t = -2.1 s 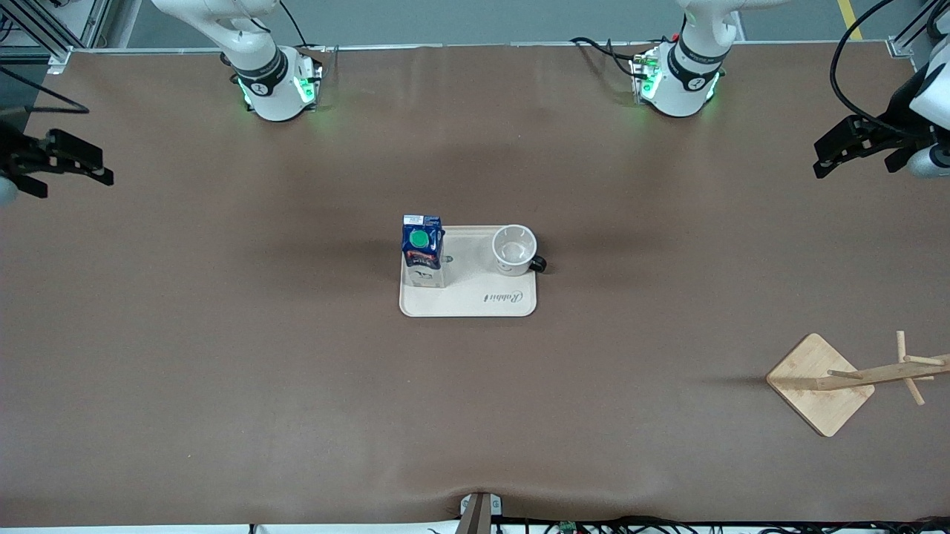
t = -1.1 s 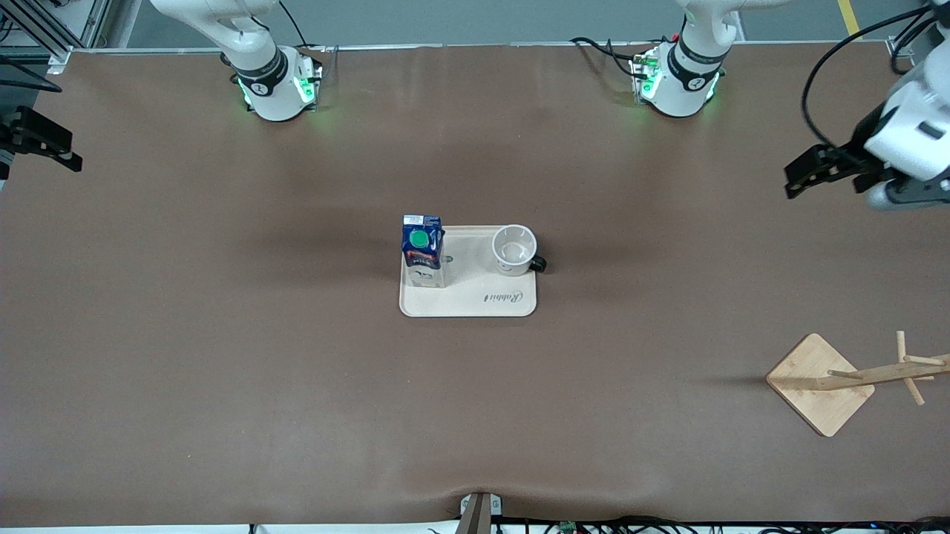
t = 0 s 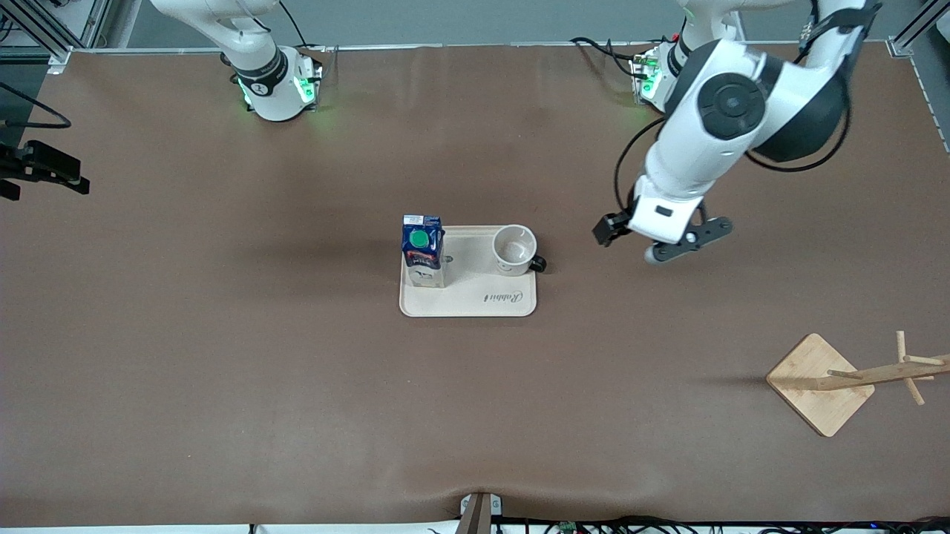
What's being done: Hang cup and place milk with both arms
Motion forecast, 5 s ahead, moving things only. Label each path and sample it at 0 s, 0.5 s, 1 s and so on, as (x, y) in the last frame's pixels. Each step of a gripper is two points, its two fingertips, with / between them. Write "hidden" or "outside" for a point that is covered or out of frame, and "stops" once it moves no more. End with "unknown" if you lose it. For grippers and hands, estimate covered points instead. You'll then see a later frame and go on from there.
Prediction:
white smiley mug: (515, 249) (515, 249) (515, 249) (515, 252) (511, 256) (509, 263) (517, 272) (564, 288) (627, 300) (685, 307) (739, 313)
robot's left gripper: (606, 241)/(649, 223) (541, 244)/(575, 221) (520, 248)/(542, 227) (512, 238)/(528, 219) (517, 238)/(522, 231) (517, 246)/(519, 243) (524, 254)/(526, 252) (576, 269)/(579, 267) (653, 283)/(656, 282) (713, 298)/(716, 298) (774, 308)/(778, 308)
robot's right gripper: (21, 194)/(85, 188) (34, 206)/(96, 201) (32, 206)/(95, 201) (43, 212)/(103, 207) (61, 219)/(119, 213) (138, 238)/(190, 234) (222, 226)/(274, 225) (292, 226)/(340, 230) (372, 226)/(417, 228) (391, 228)/(435, 228) (394, 230)/(438, 230)

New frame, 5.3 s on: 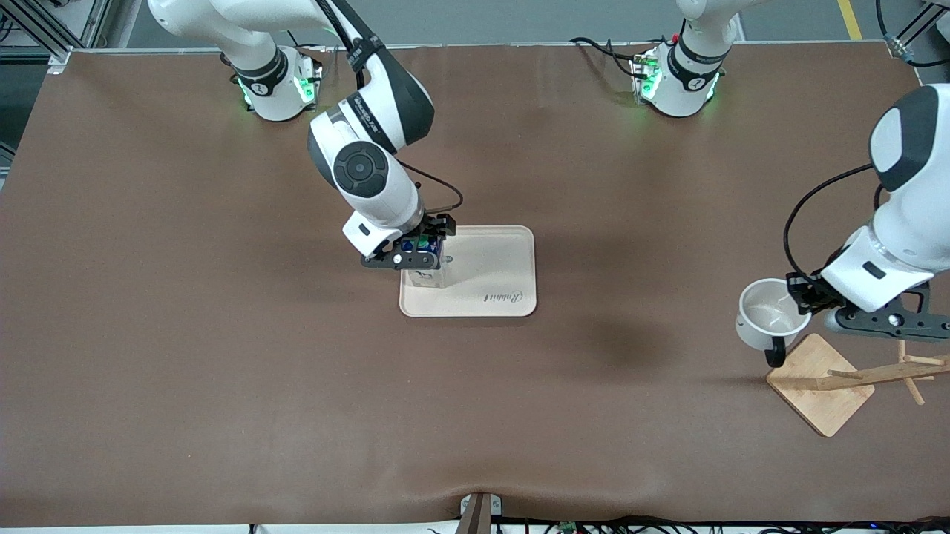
white smiley mug: (770, 316) (822, 297) (858, 289) (880, 311) (886, 327) (889, 331) (888, 331) (891, 352) (893, 381) stops
blue and white milk carton: (423, 252) (417, 250) (357, 249) (258, 257) (193, 270) (190, 268) (194, 263) stops
robot's left gripper: (801, 309)/(806, 309) (853, 290)/(857, 291) (897, 282)/(902, 283) (917, 299)/(921, 300) (926, 319)/(929, 319) (925, 321)/(928, 321) (927, 321)/(930, 322) (917, 321)/(921, 321) (911, 320)/(938, 321) (897, 298)/(940, 293) (851, 260)/(904, 249)
robot's right gripper: (399, 235)/(442, 235) (405, 237)/(437, 238) (341, 234)/(373, 238) (225, 245)/(258, 252) (147, 262)/(175, 265) (156, 260)/(183, 260) (149, 259)/(184, 259) (134, 261)/(174, 261) (113, 267)/(156, 264) (57, 259)/(112, 251) (37, 173)/(96, 165)

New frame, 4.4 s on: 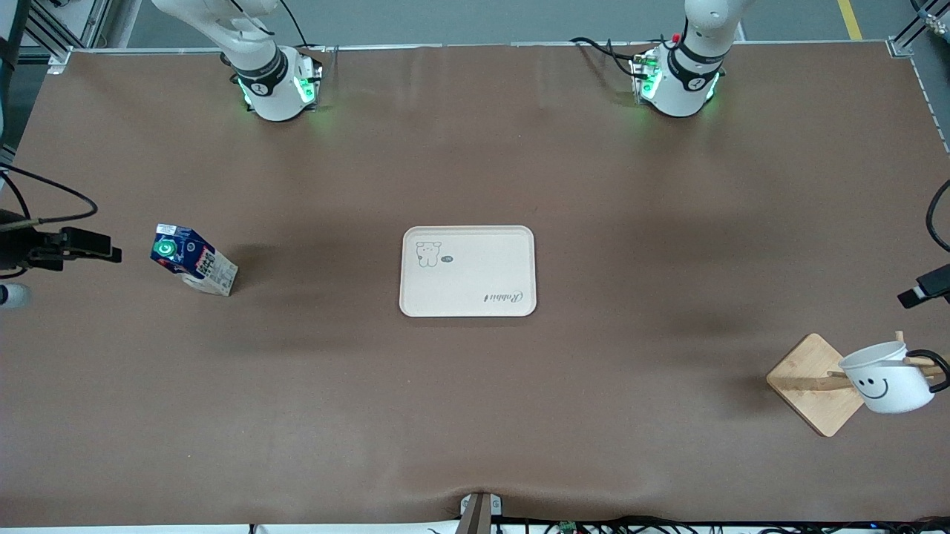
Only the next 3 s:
robot's left gripper: (905, 303)/(946, 299) (857, 264)/(910, 253) (833, 250)/(889, 239) (830, 241)/(893, 235) (837, 221)/(904, 216) (838, 185)/(905, 179) (815, 173)/(881, 170)
robot's right gripper: (63, 264)/(117, 256) (35, 184)/(94, 175) (45, 149)/(106, 143) (8, 155)/(74, 150) stops

